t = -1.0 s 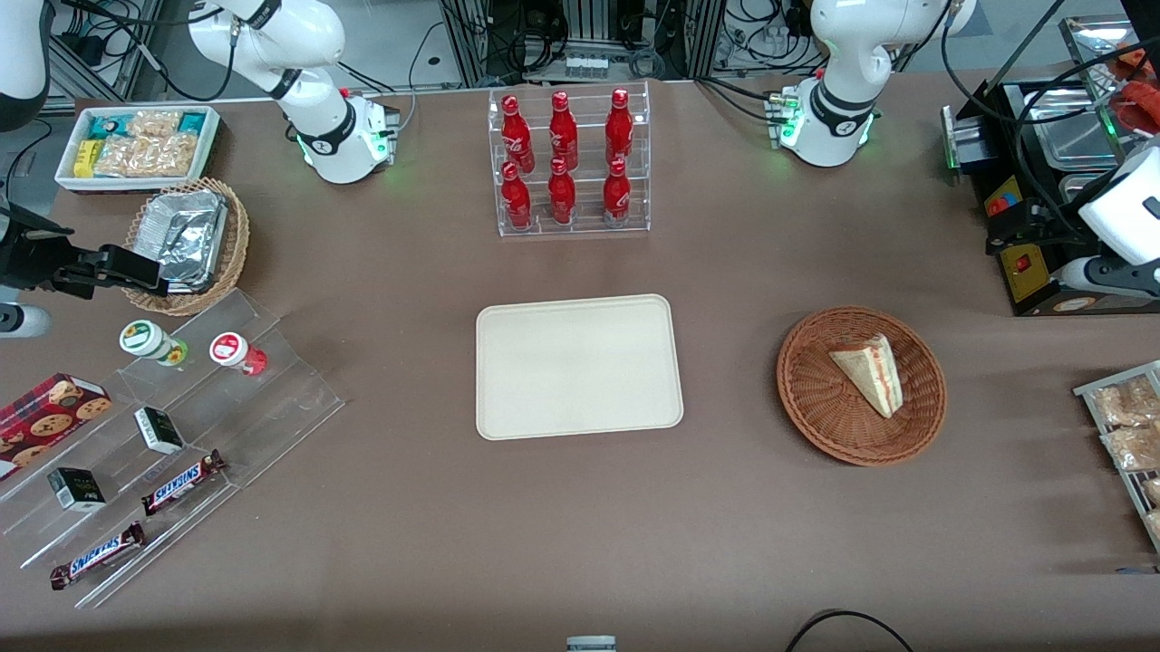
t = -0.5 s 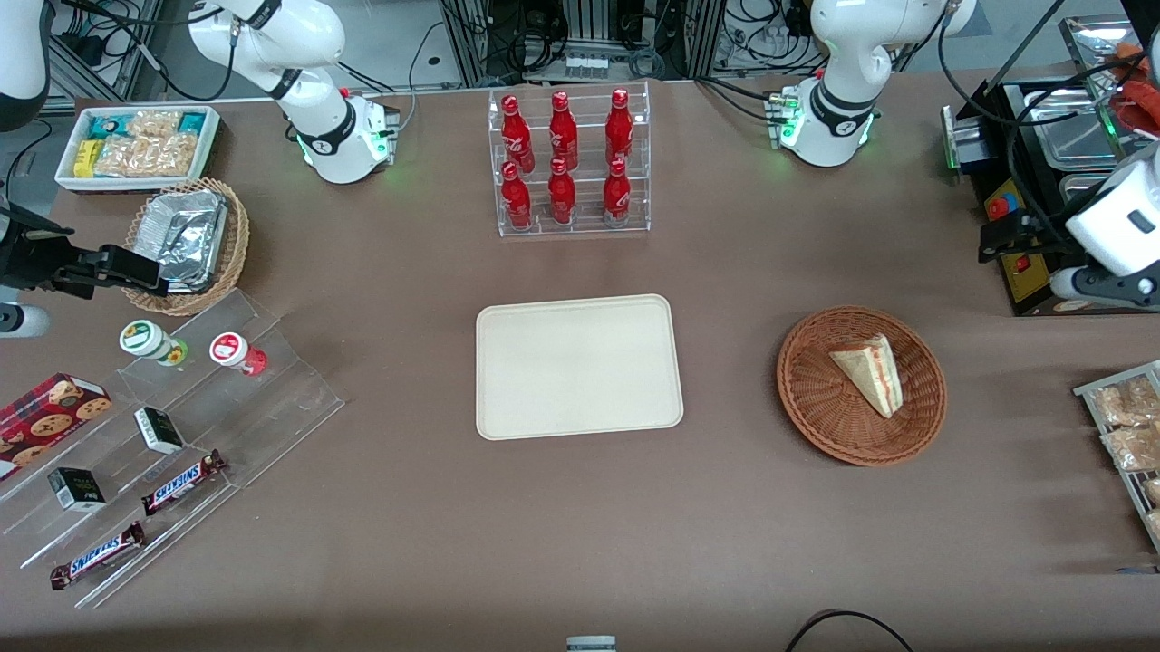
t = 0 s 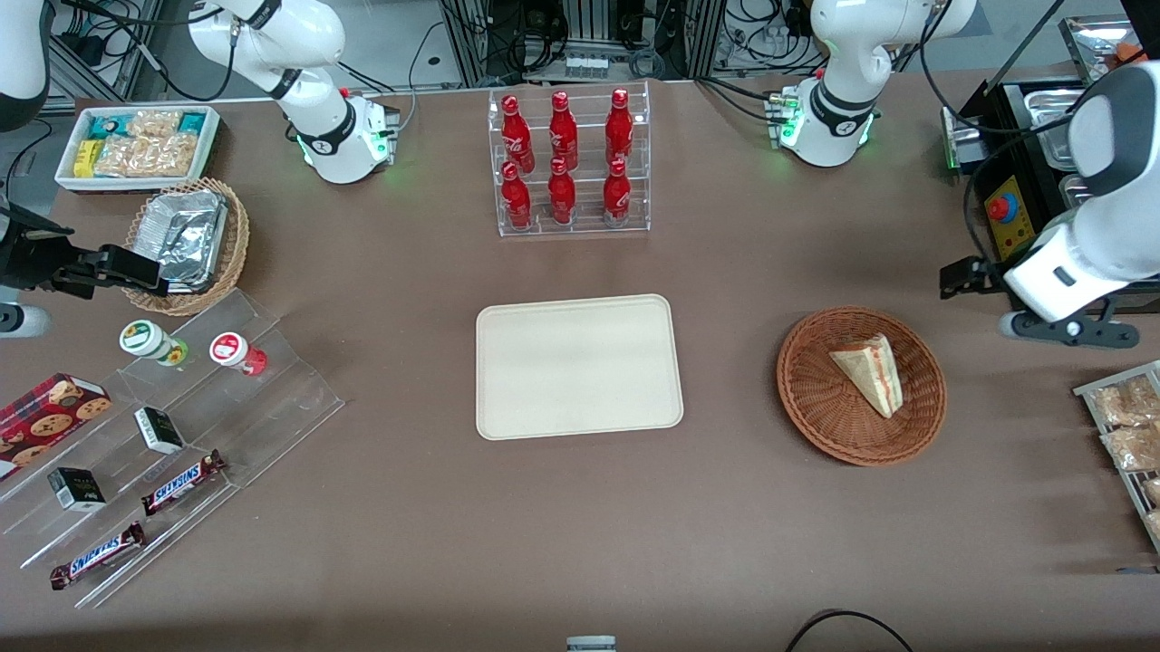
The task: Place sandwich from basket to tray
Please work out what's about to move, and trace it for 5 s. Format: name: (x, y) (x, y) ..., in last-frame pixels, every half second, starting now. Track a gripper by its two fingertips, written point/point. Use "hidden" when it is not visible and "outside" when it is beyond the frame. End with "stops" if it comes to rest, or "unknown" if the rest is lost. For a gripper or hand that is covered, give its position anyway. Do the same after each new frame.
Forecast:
triangular sandwich: (872, 373) (872, 373) (872, 373) (872, 373) (872, 373) (872, 373) (872, 373) (872, 371) (850, 361) (788, 354) (696, 353)
gripper: (945, 294)/(1011, 301) (909, 326)/(968, 323) (889, 346)/(940, 329) (886, 357)/(925, 326) (879, 356)/(916, 325) (869, 366)/(904, 336) (856, 370)/(891, 340) (861, 356)/(877, 343) (855, 337)/(863, 332) (787, 321)/(796, 319) (693, 317)/(701, 316)

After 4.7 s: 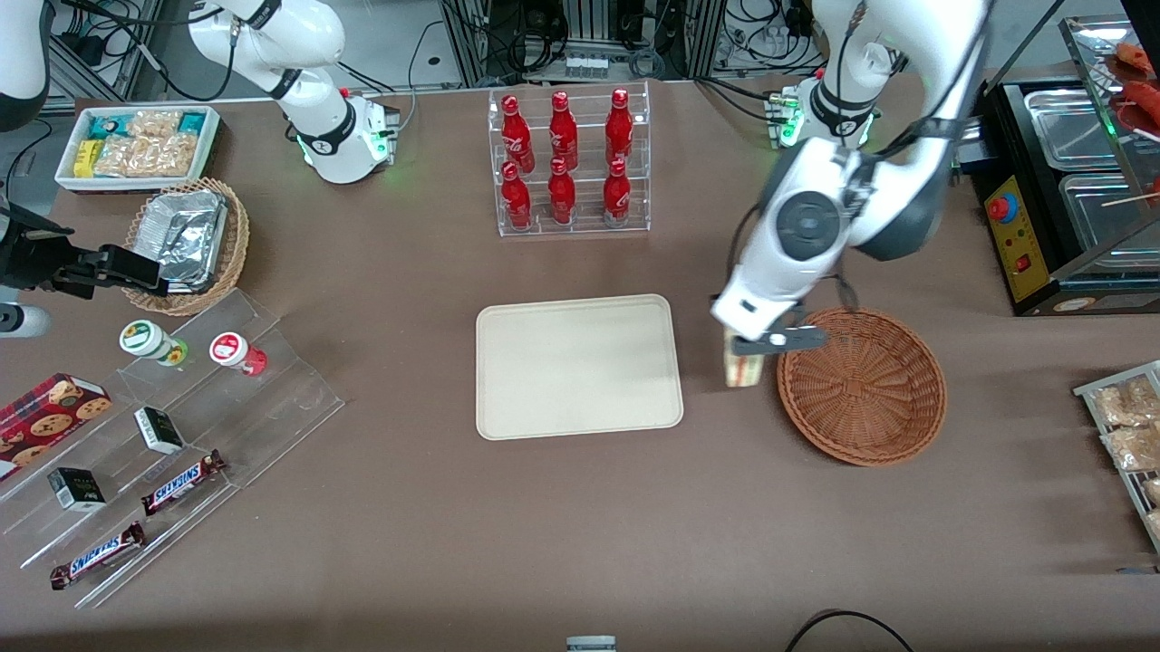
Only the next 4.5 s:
triangular sandwich: (743, 351) (653, 354) (605, 361) (578, 366) stops
gripper: (743, 316)/(752, 315) (650, 320)/(659, 320) (597, 338)/(605, 336) (571, 343)/(579, 341) (568, 342)/(575, 340) (563, 343)/(573, 340) (542, 343)/(584, 332) (557, 318)/(612, 308) (660, 331)/(720, 333) (775, 323)/(838, 338)

